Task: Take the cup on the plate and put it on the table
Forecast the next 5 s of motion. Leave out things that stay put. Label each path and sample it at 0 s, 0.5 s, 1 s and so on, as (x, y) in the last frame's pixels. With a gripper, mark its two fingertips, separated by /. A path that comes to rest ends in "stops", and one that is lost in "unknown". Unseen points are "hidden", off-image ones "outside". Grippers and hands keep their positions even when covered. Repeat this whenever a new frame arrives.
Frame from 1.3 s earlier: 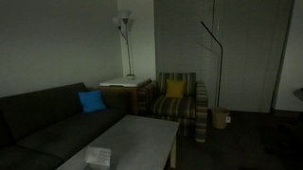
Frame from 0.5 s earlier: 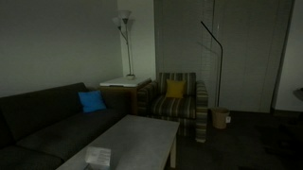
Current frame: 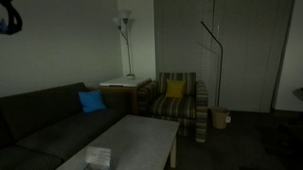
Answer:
black two-finger robot gripper: (7, 31)/(1, 27) (17, 58)/(2, 58) (28, 84)/(3, 89) (41, 114)/(9, 126) (58, 143)/(30, 164) (57, 143)/(30, 164) (63, 156)/(42, 168) outside outside outside outside

